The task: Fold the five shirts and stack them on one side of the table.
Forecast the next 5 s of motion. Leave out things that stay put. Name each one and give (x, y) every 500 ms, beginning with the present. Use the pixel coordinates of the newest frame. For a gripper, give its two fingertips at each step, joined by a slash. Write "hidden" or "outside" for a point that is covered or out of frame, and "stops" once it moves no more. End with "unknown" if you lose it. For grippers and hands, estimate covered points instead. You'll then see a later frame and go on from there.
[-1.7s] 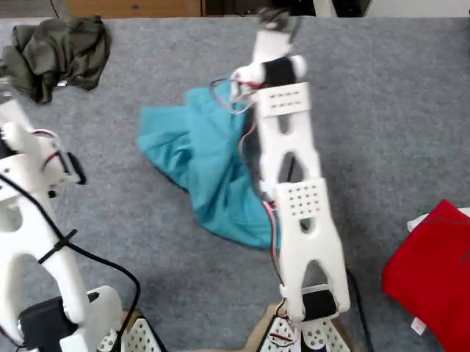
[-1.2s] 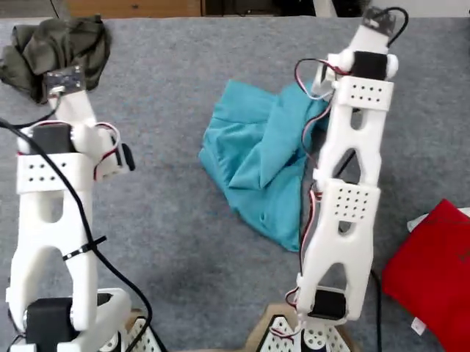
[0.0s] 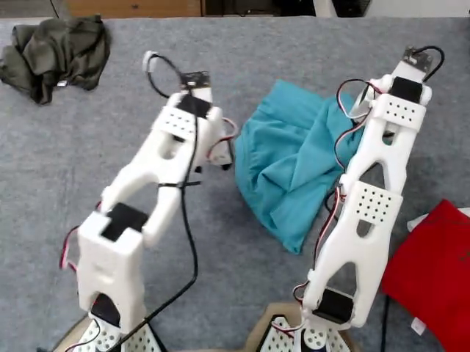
teal T-shirt: (297, 158) (300, 158) (300, 158) (292, 156) (278, 154) (258, 153) (226, 156) (207, 157) (207, 157) (207, 157) (186, 156)
left gripper: (198, 170)/(226, 169) (219, 165)/(242, 162) (230, 162)/(242, 159) (219, 155)/(226, 152) (199, 144)/(206, 140) (156, 130)/(167, 124) (78, 112)/(103, 100) (52, 114)/(83, 100) (107, 145)/(129, 138) (99, 154)/(129, 142) (76, 142)/(101, 131)
right gripper: (364, 120)/(370, 122) (365, 122)/(371, 124) (366, 123)/(372, 125) (365, 120)/(370, 123) (363, 116)/(368, 118) (363, 112)/(380, 116) (367, 108)/(410, 119) (355, 112)/(417, 124) (321, 125)/(386, 133) (317, 128)/(383, 136) (317, 128)/(383, 136)

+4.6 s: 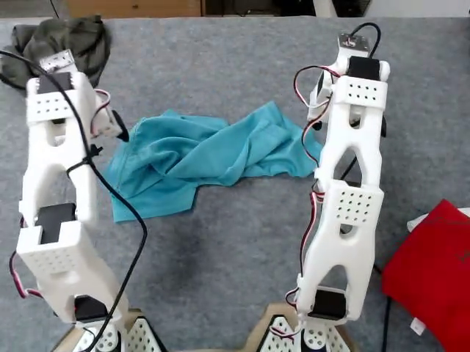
teal T-shirt: (207, 157) (181, 156) (155, 155) (128, 155) (146, 152) (164, 150) (177, 148) (189, 150) (202, 151) stops
left gripper: (94, 154)/(126, 141) (71, 139)/(95, 129) (49, 124)/(63, 116) (26, 109)/(32, 104) (102, 113)/(108, 110) (178, 118)/(184, 117) (232, 129)/(238, 128) (212, 132)/(229, 127) (150, 129)/(181, 117) (114, 157)/(140, 139) (79, 184)/(99, 161)
right gripper: (317, 128)/(383, 136) (317, 128)/(383, 136) (317, 128)/(383, 136) (317, 128)/(383, 136) (318, 129)/(384, 137) (318, 129)/(384, 137) (326, 124)/(394, 135) (337, 117)/(409, 132) stops

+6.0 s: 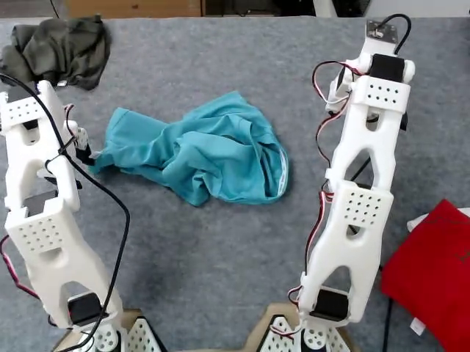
teal T-shirt: (201, 151) (201, 151) (201, 151) (201, 151) (201, 151) (201, 151) (201, 151) (197, 147) (187, 142) stops
left gripper: (80, 188)/(94, 164) (70, 177)/(95, 154) (63, 183)/(91, 160) (72, 187)/(93, 165) (85, 189)/(97, 170) (95, 189)/(100, 174) (91, 168)/(95, 163) (78, 112)/(82, 107) (72, 82)/(76, 77) stops
right gripper: (333, 117)/(404, 130) (333, 117)/(404, 130) (327, 117)/(398, 129) (326, 117)/(396, 129) (326, 117)/(396, 129) (326, 117)/(396, 129) (324, 117)/(394, 128) (304, 111)/(372, 118) (251, 96)/(306, 92) (241, 107)/(277, 103) (230, 119)/(248, 114)

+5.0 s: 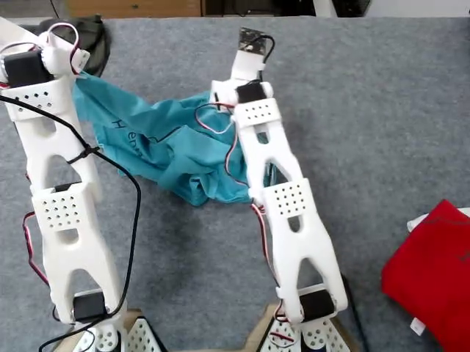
teal T-shirt: (187, 142) (181, 135) (151, 110) (177, 118) (210, 158) (206, 152) (216, 151) (219, 164) (219, 168) (219, 171) (219, 172)
left gripper: (74, 81)/(79, 76) (68, 73)/(73, 68) (40, 34)/(45, 29) (0, 23)/(5, 18) outside (32, 95)/(37, 90) (94, 121)/(100, 116) (114, 149)/(120, 146) (115, 160)/(122, 157) (117, 170)/(124, 167) (117, 172)/(124, 169)
right gripper: (230, 119)/(248, 114) (241, 95)/(248, 93) (248, 47)/(255, 45) (321, 8)/(333, 9) (384, 8)/(400, 10) (325, 19)/(337, 18) (282, 67)/(291, 66) (281, 109)/(297, 109) (277, 125)/(309, 123) (274, 141)/(321, 137) (270, 147)/(318, 142)

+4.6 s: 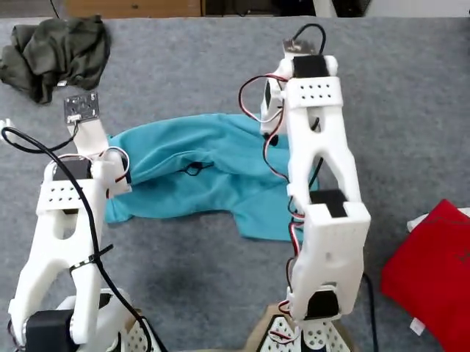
right gripper: (273, 144)/(323, 139) (269, 148)/(317, 143) (268, 150)/(314, 145) (275, 146)/(321, 143) (279, 147)/(323, 144) (279, 155)/(321, 151) (279, 154)/(321, 150) (279, 149)/(322, 146) (279, 145)/(323, 143) (279, 153)/(313, 150) (279, 153)/(295, 152)

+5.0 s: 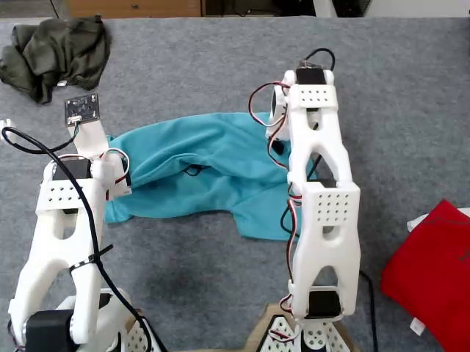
teal T-shirt: (219, 172) (219, 172) (220, 171) (221, 170) (219, 155) (209, 106) (211, 140) (212, 165) (205, 128) (199, 148) (197, 163)
left gripper: (117, 172)/(124, 169) (117, 172)/(124, 169) (116, 165)/(123, 162) (113, 153)/(119, 149) (92, 112)/(98, 107) (41, 33)/(47, 28) outside outside (62, 59)/(68, 54) (57, 77)/(63, 71) (61, 99)/(67, 94)
right gripper: (279, 153)/(295, 152) (280, 154)/(287, 155) (290, 141)/(297, 141) (300, 124)/(308, 124) (319, 84)/(327, 84) (375, 4)/(384, 4) (419, 2)/(431, 3) (433, 3)/(448, 4) (338, 5)/(350, 4) (318, 12)/(360, 11) (280, 43)/(336, 37)

